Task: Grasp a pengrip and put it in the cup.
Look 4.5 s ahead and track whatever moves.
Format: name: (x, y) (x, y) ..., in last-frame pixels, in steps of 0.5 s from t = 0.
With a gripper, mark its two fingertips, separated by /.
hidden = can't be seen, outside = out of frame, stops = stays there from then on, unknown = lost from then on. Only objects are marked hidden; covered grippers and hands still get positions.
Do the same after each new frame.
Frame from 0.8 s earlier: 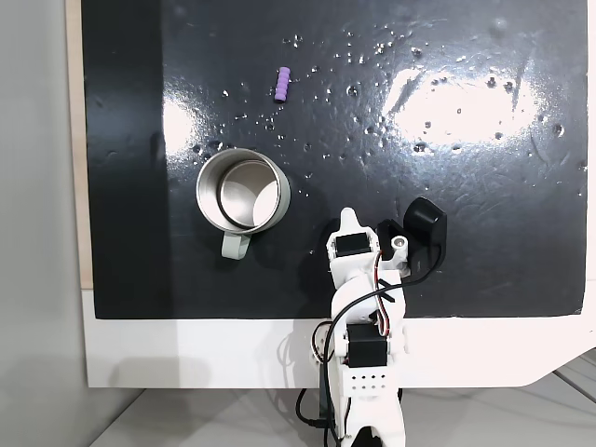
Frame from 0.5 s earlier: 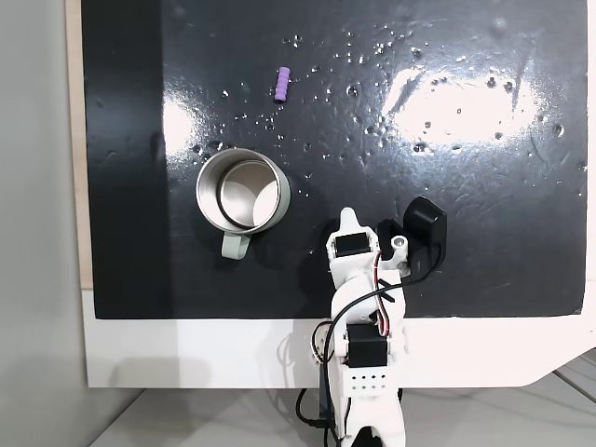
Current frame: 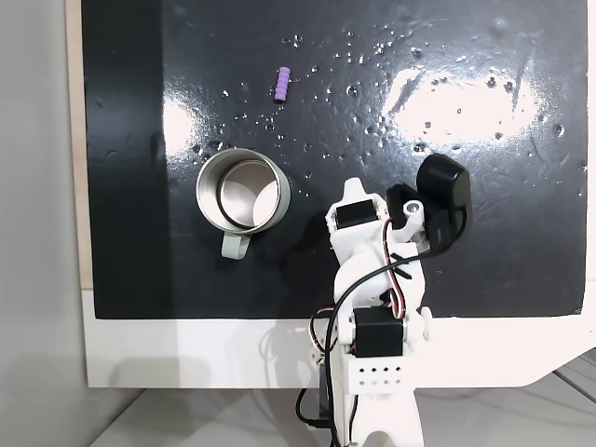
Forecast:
gripper: (359, 181)/(359, 181) (361, 127)/(361, 127) (350, 98)/(347, 94) (323, 81)/(301, 63) (303, 87)/(274, 70) (291, 93)/(278, 87) (293, 101)/(292, 100) (317, 82)/(316, 81) (274, 151)/(272, 150) (233, 186)/(232, 185)

